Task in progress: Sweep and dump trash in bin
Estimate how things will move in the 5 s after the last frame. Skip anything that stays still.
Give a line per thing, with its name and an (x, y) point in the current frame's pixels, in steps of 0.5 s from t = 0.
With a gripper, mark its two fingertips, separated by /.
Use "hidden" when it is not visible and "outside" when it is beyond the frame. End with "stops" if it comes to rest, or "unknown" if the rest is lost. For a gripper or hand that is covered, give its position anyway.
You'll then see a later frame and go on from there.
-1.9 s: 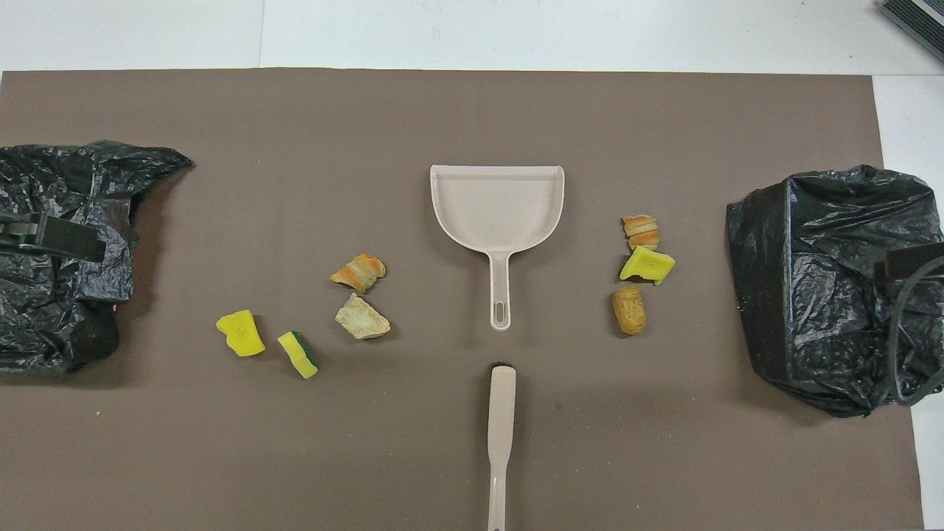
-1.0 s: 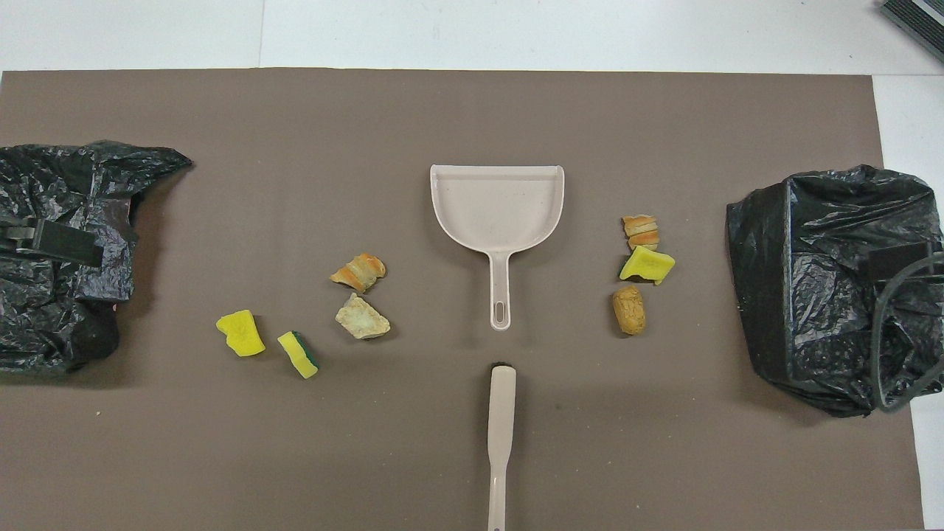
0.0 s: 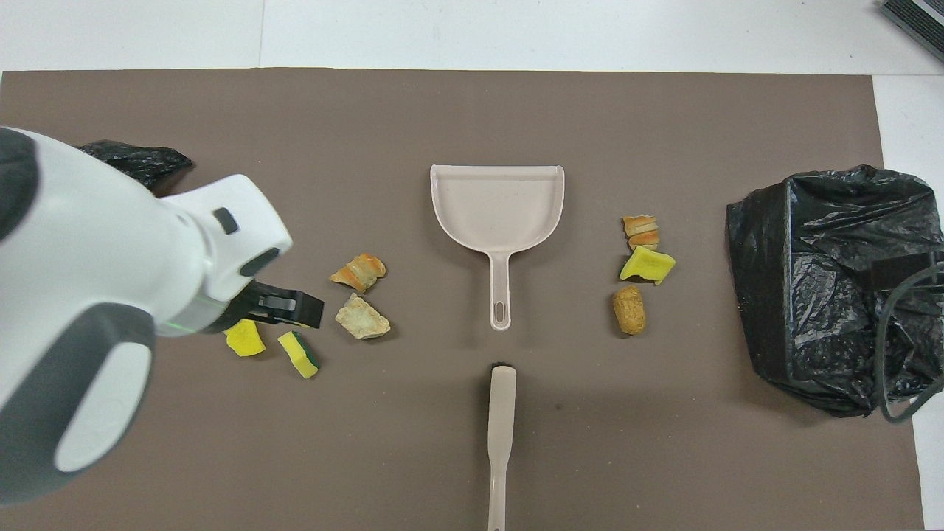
beige hand brush: (500, 448) (500, 448) (500, 448) (500, 448) (501, 448) (485, 442) (457, 430) (376, 399) (250, 360) (209, 355) (241, 352)
yellow sponge piece: (240, 332) (240, 332) (240, 332) (240, 332) (240, 332) (240, 332) (240, 332) (240, 332) hidden (243, 333) (273, 337)
robot's left gripper: (310, 317)/(232, 304) (442, 398)/(370, 385) (493, 451)/(431, 436) (526, 507)/(468, 491) (523, 507)/(481, 496) (497, 481)/(481, 478) (425, 461)/(408, 461) (328, 416)/(311, 422) (252, 387)/(235, 396) (225, 389)/(208, 396) (253, 387)/(235, 392)
robot's right gripper: outside/(869, 278) outside/(869, 279) outside/(869, 279) outside/(869, 279) outside/(868, 281) outside/(870, 284) (922, 286)/(837, 291) (721, 288)/(648, 288) (598, 283)/(536, 280) (530, 297)/(474, 297) (519, 296)/(473, 296)

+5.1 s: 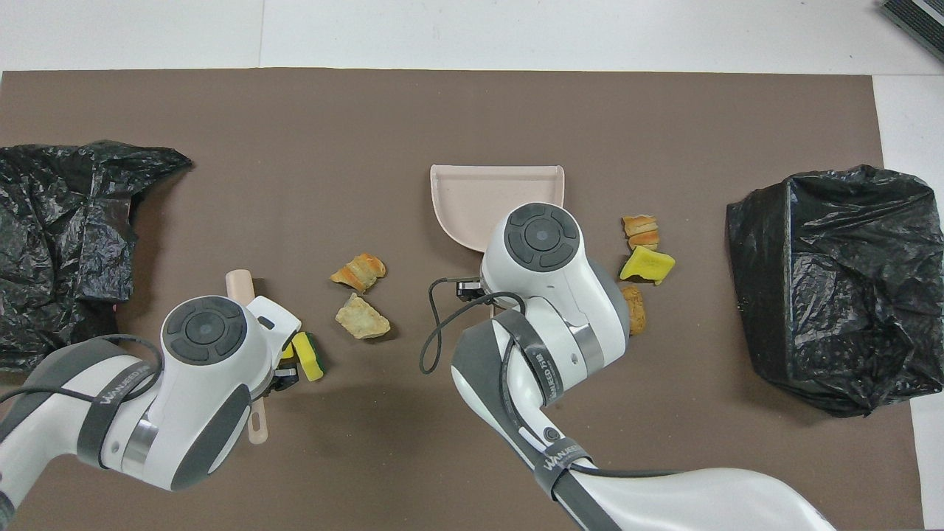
beige dustpan: (497, 218) (501, 210) (504, 233) (504, 271) (473, 313) (452, 337) stops
beige hand brush: (248, 351) (277, 344) (294, 338) (295, 336) (283, 343) (299, 356) (350, 375) (366, 369) (333, 330) (310, 306) (333, 328)
yellow sponge piece: (279, 338) (306, 330) (325, 326) (329, 326) (325, 326) (334, 327) (395, 331) (445, 334) (463, 335) stops
yellow and green sponge strip: (310, 355) (329, 358) (342, 361) (347, 361) (346, 361) (348, 361) (381, 380) (405, 386) (413, 386) stops
small croissant piece: (358, 271) (358, 271) (360, 271) (361, 271) (361, 271) (361, 271) (371, 265) (375, 263) (375, 263) (375, 263) (400, 284)
pale pastry chunk: (361, 317) (364, 316) (369, 316) (373, 316) (372, 317) (375, 316) (401, 296) (421, 289) (428, 289) (428, 289) (446, 299)
robot's left gripper: (261, 387)/(243, 391) (286, 383)/(269, 385) (311, 378)/(294, 378) (285, 369)/(268, 368) (281, 381)/(265, 379) (296, 392)/(280, 391) (386, 426)/(370, 423) (398, 428)/(382, 424) (322, 357)/(306, 355) (318, 355)/(304, 349) (352, 400)/(339, 389)
robot's right gripper: (515, 296)/(476, 297) (504, 293)/(485, 292) (575, 303)/(558, 314) (595, 313)/(589, 331) (562, 329)/(559, 349) (546, 343)/(543, 362) stops

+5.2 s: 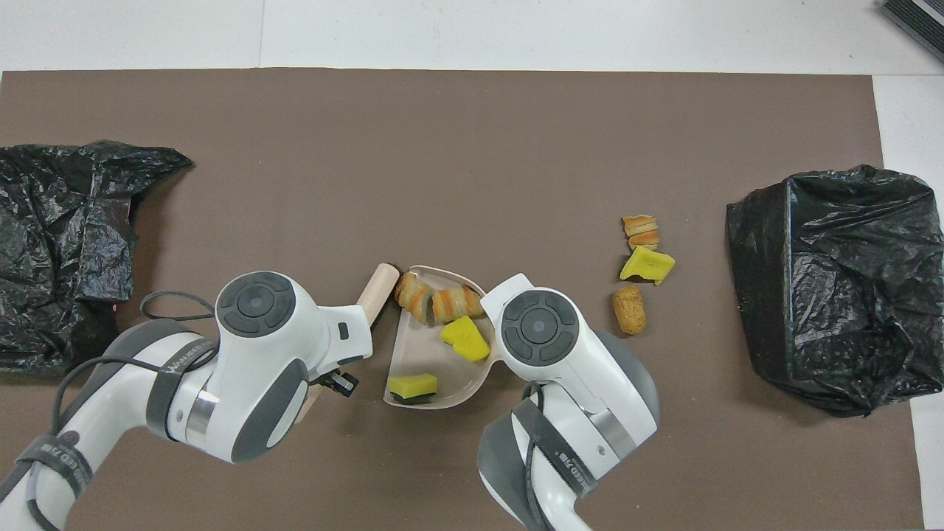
beige dustpan: (450, 339) (450, 339) (472, 305) (558, 279) (711, 259) (865, 262) (916, 272) (924, 277) (921, 284) (924, 277) (870, 262)
beige hand brush: (344, 339) (351, 351) (307, 326) (359, 354) (409, 385) (426, 404) stops
yellow sponge piece: (465, 338) (444, 369) (463, 336) (546, 312) (698, 295) (855, 298) (904, 307) (895, 311) (865, 312) (832, 304) (829, 304)
yellow and green sponge strip: (413, 386) (410, 388) (428, 353) (506, 329) (652, 311) (803, 310) (832, 328) (835, 337) (841, 349) stops
small croissant piece: (415, 296) (435, 329) (457, 291) (538, 263) (688, 244) (842, 247) (870, 264) (832, 274) (822, 275) stops
pale pastry chunk: (456, 304) (472, 329) (493, 282) (576, 255) (728, 235) (884, 235) (911, 245) (863, 248) (817, 223) (810, 218) (810, 218)
robot's left gripper: (352, 401)/(340, 390) (314, 372)/(300, 366) (311, 365)/(295, 364) (402, 407)/(386, 408) (448, 449)/(432, 452) (450, 416)/(405, 427) (382, 321)/(326, 332) (293, 245)/(236, 246) (198, 234)/(135, 228) (154, 237)/(80, 234) (143, 242)/(66, 239)
robot's right gripper: (541, 348)/(538, 367) (541, 348)/(538, 367) (566, 324)/(561, 343) (719, 278)/(715, 299) (912, 280)/(907, 301) outside outside outside outside outside outside

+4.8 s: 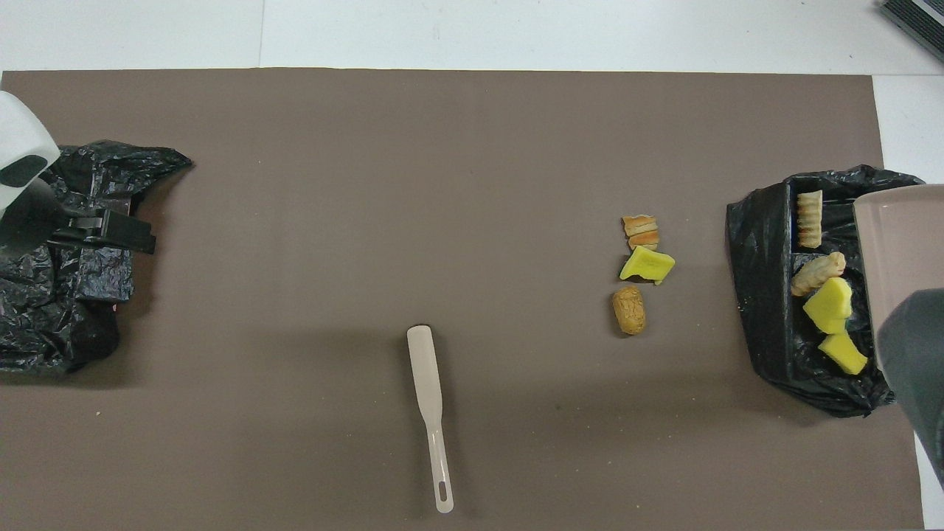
beige dustpan: (938, 271) (773, 249) (610, 233) (477, 177) (446, 192) stops
robot's left gripper: (145, 243)/(68, 239) (143, 242)/(66, 239) (143, 242)/(66, 239) (143, 242)/(66, 240) (143, 242)/(66, 240) (143, 242)/(66, 240) (143, 242)/(66, 240) (143, 242)/(66, 239) (190, 235)/(114, 228) (315, 232)/(246, 225) (412, 228)/(351, 222)
robot's right gripper: outside (931, 278)/(919, 306) (681, 328)/(658, 342) (500, 270)/(478, 274) (457, 272)/(437, 273) (460, 265)/(441, 266) (472, 272)/(422, 275) (469, 372)/(406, 386) (470, 450)/(411, 467) (460, 444)/(407, 460) (444, 450)/(428, 455)

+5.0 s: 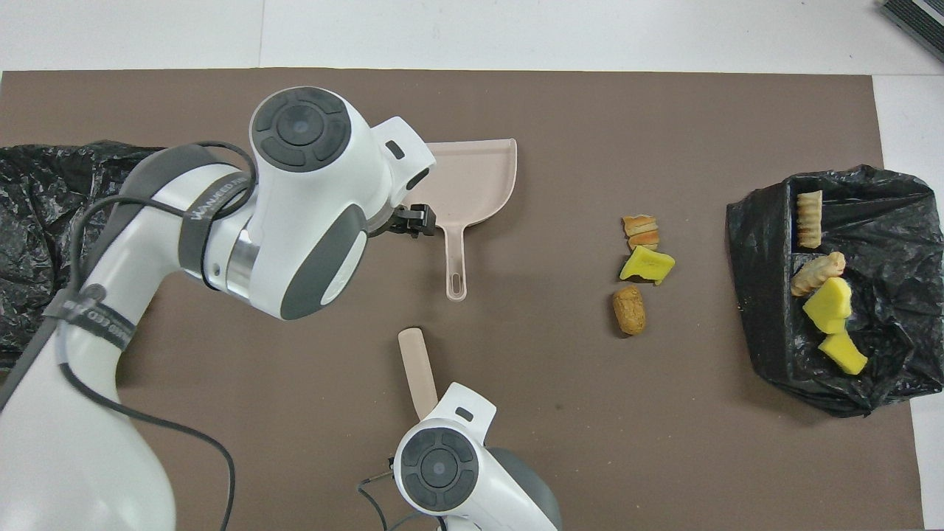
beige dustpan: (451, 193) (451, 193) (451, 193) (454, 193) (448, 189) (440, 209) (436, 257) (462, 296) (479, 314) (481, 305) (475, 292)
beige hand brush: (428, 412) (466, 411) (585, 387) (653, 328) (735, 286) (702, 306) (672, 321) (612, 339) (554, 351) (589, 326) (673, 265)
striped croissant piece: (642, 232) (642, 232) (642, 232) (642, 232) (642, 232) (641, 232) (634, 233) (624, 234) stops
yellow sponge wedge: (646, 265) (646, 265) (646, 265) (646, 265) (646, 265) (644, 266) (619, 271) (561, 290) (503, 313) (472, 315) (463, 302)
brown bread roll: (628, 310) (628, 310) (628, 310) (628, 310) (628, 310) (628, 310) (622, 312) (575, 330) (520, 348) (489, 346) (484, 331)
robot's left gripper: (414, 228)/(352, 222) (456, 235)/(399, 231) (477, 249)/(425, 246) (461, 257)/(443, 256) (437, 252)/(419, 248) (376, 264)/(363, 250) (363, 289)/(358, 270) (386, 321)/(384, 302) (404, 334)/(402, 315) (410, 328)/(406, 310) (402, 323)/(395, 305)
robot's right gripper: (444, 450)/(429, 455) (496, 454)/(479, 459) (604, 436)/(586, 440) (709, 342)/(691, 346) (752, 315)/(736, 321) (717, 335)/(702, 339) (689, 354)/(675, 358) (636, 371)/(623, 376) (545, 398)/(532, 402) (603, 371)/(587, 375) (703, 306)/(688, 313)

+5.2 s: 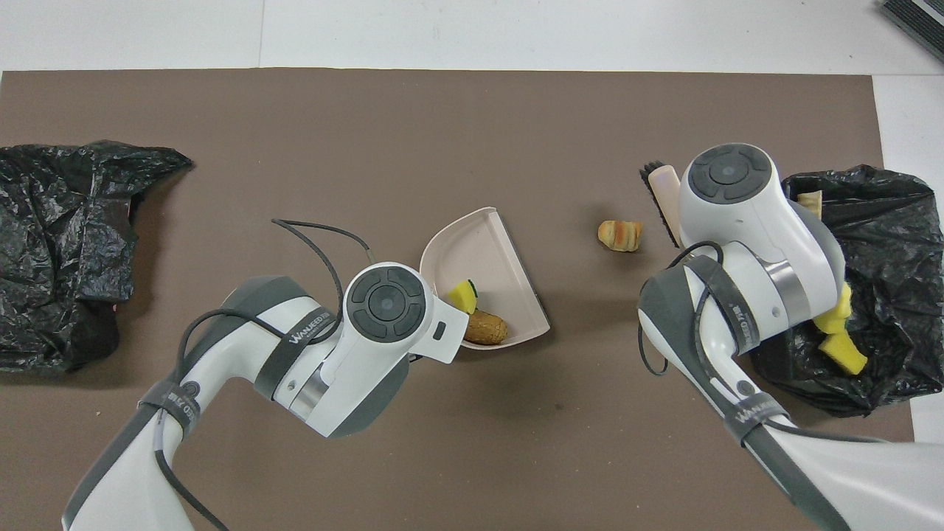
beige dustpan: (474, 289) (475, 291) (475, 291) (474, 294) (458, 309) (456, 287) (412, 250) (342, 214) (299, 204) (156, 204) (37, 217)
beige hand brush: (696, 245) (671, 223) (655, 237) (623, 273) (516, 343) (531, 360) (513, 434) (499, 458) (499, 454) hidden hidden
striped croissant piece: (619, 235) (619, 235) (619, 235) (592, 251) (476, 318) (471, 300) (426, 262) (358, 230) (313, 220) (173, 221) (49, 232)
yellow sponge wedge: (460, 298) (462, 299) (462, 299) (460, 302) hidden (440, 292) (393, 255) (322, 221) (276, 208) (134, 202) (6, 209)
brown bread roll: (482, 327) (485, 329) (485, 329) (482, 332) (473, 348) (456, 327) (412, 289) (339, 257) (291, 246) (141, 249) (13, 261)
robot's left gripper: (400, 324)/(393, 307) (402, 326)/(395, 308) (402, 327)/(395, 309) (395, 344)/(388, 326) (402, 341)/(396, 323) (386, 322)/(380, 304) (341, 289)/(333, 271) (248, 247)/(242, 228) (96, 221)/(95, 199) outside outside
robot's right gripper: (717, 281)/(701, 288) (689, 252)/(676, 260) (661, 288)/(648, 295) (584, 348)/(571, 351) (511, 390)/(498, 391) (538, 404)/(523, 402) (519, 496)/(501, 495) (501, 521)/(484, 522) (496, 468)/(480, 469) (493, 473)/(477, 473) (493, 475)/(477, 475)

